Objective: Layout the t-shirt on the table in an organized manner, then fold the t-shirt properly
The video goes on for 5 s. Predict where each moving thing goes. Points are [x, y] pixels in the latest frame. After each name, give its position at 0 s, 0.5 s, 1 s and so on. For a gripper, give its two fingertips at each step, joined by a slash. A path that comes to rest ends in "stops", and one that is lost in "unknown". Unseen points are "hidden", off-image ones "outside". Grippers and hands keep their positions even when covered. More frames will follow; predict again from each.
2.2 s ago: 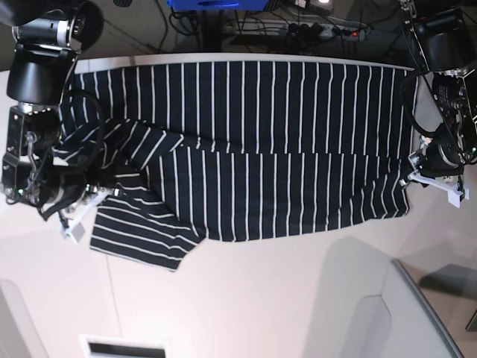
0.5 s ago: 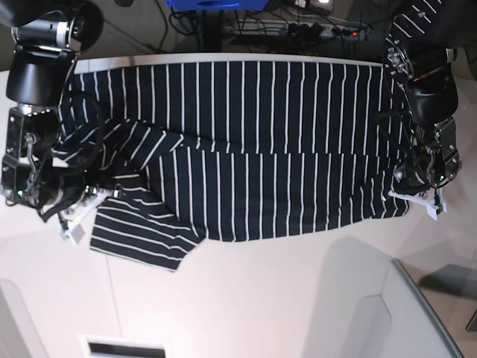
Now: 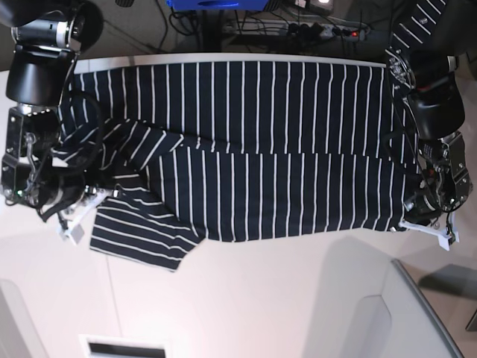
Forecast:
navy white-striped t-shirt: [229, 153] [229, 153] [229, 153] [229, 153] [229, 153] [227, 148] [226, 143] stops
robot's left gripper: [412, 219]/[412, 220] [418, 205]/[399, 218] [422, 192]/[399, 208] [406, 186]/[384, 203] [392, 188]/[369, 204] [377, 191]/[376, 192] [380, 165]/[379, 165] [385, 155]/[384, 156] [416, 155]/[404, 164] [431, 160]/[420, 171] [427, 154]/[410, 173]

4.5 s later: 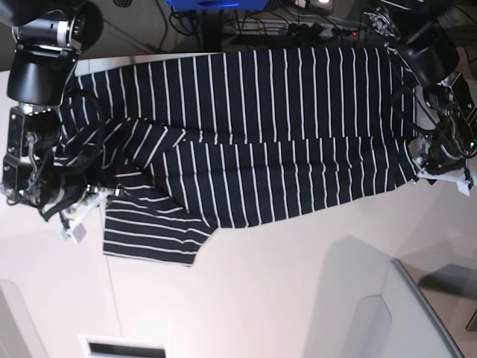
navy white-striped t-shirt: [228, 141] [228, 141] [228, 141] [227, 142] [225, 142] [221, 149] [217, 161] [210, 169] [207, 163] [206, 155] [206, 146]
robot's left gripper: [431, 160]/[420, 171] [427, 154]/[410, 173] [420, 164]/[403, 183] [409, 176]/[401, 183] [402, 187]/[401, 187] [383, 226]/[382, 226] [393, 252]/[392, 252] [395, 246]/[395, 247] [396, 236]/[395, 236] [393, 216]/[392, 216] [402, 179]/[401, 179]
robot's right gripper: [116, 193]/[116, 193] [116, 194]/[115, 194] [115, 195]/[115, 195] [114, 198]/[114, 198] [114, 205]/[113, 205] [84, 236]/[83, 236] [69, 256]/[69, 255] [69, 233]/[69, 233] [68, 242]/[68, 242] [78, 225]/[77, 225] [76, 198]/[75, 198]

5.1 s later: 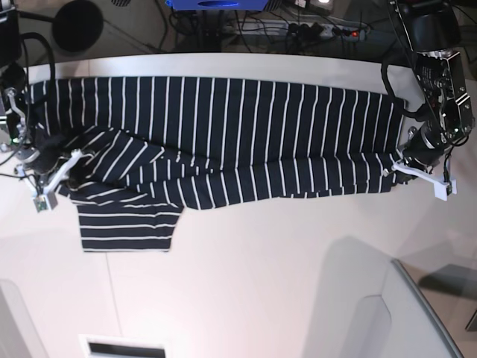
navy white-striped t-shirt: [206, 144] [206, 144] [206, 144] [206, 144] [206, 144] [210, 140] [216, 133] [218, 131] stops
robot's left gripper: [400, 176]/[399, 176] [399, 176]/[398, 176] [399, 167]/[398, 167] [399, 165]/[399, 165] [400, 165]/[399, 166] [402, 166]/[401, 166] [408, 168]/[407, 168] [399, 173]/[398, 173] [403, 170]/[402, 170] [400, 162]/[399, 162] [401, 151]/[400, 151]
robot's right gripper: [81, 188]/[80, 189] [87, 245]/[58, 245] [90, 244]/[62, 236] [108, 230]/[81, 225] [99, 232]/[98, 231] [80, 227]/[80, 227] [83, 165]/[82, 165] [87, 141]/[87, 141] [91, 116]/[90, 116] [92, 118]/[91, 118] [98, 122]/[78, 121]

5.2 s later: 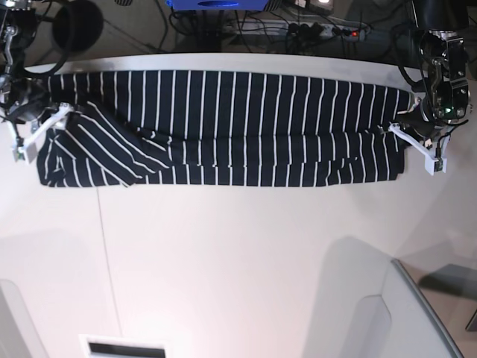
navy white-striped t-shirt: [220, 129] [220, 129] [220, 129] [220, 129] [220, 130] [220, 130] [220, 130] [220, 130] [220, 130] [221, 131] [251, 132]
robot's left gripper: [405, 141]/[400, 142] [426, 173]/[425, 174] [376, 146]/[376, 146] [383, 147]/[383, 147] [405, 172]/[405, 172] [443, 160]/[426, 175] [420, 133]/[403, 141] [415, 137]/[398, 146] [402, 144]/[386, 153] [396, 148]/[394, 149] [420, 150]/[418, 151]
robot's right gripper: [82, 127]/[61, 124] [71, 176]/[60, 174] [69, 188]/[69, 188] [50, 177]/[49, 177] [55, 205]/[55, 205] [74, 164]/[74, 164] [74, 153]/[74, 153] stops

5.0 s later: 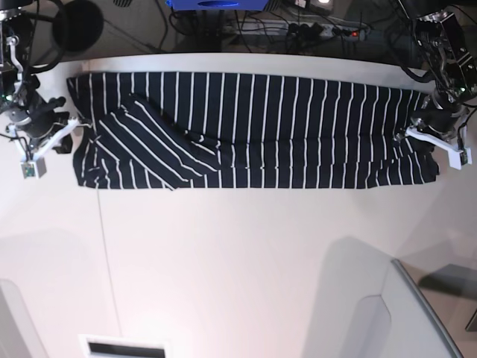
navy white-striped t-shirt: [251, 132] [215, 131] [209, 131] [205, 131] [202, 131] stops
robot's left gripper: [420, 150]/[418, 151] [320, 156]/[316, 157] [269, 157]/[266, 157] [252, 158]/[249, 158] [248, 156]/[245, 156] [247, 159]/[244, 159] [237, 154]/[234, 154] [238, 155]/[234, 154] [242, 154]/[225, 153] [191, 161]/[157, 153] [245, 185]/[244, 185]

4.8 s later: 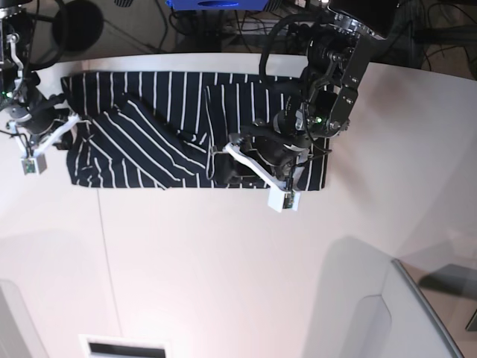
navy white-striped t-shirt: [198, 131] [198, 131] [200, 132] [200, 132] [200, 132] [200, 132] [201, 131] [182, 137] [163, 144] [172, 146] [172, 146]
robot's left gripper: [241, 175]/[224, 175] [256, 162]/[256, 162] [301, 182]/[301, 182] [412, 155]/[412, 155] [388, 135]/[388, 135] [339, 137]/[339, 137] [314, 133]/[314, 133] [281, 140]/[281, 140] [227, 147]/[226, 147] [211, 140]/[211, 140] [209, 141]/[209, 141]
robot's right gripper: [75, 151]/[75, 151] [76, 150]/[76, 150] [84, 156]/[70, 154] [79, 177]/[58, 162] [102, 148]/[79, 141] [122, 143]/[98, 137] [134, 140]/[116, 136] [110, 134]/[108, 134] [101, 166]/[98, 165] [165, 156]/[162, 156] [160, 158]/[157, 158]

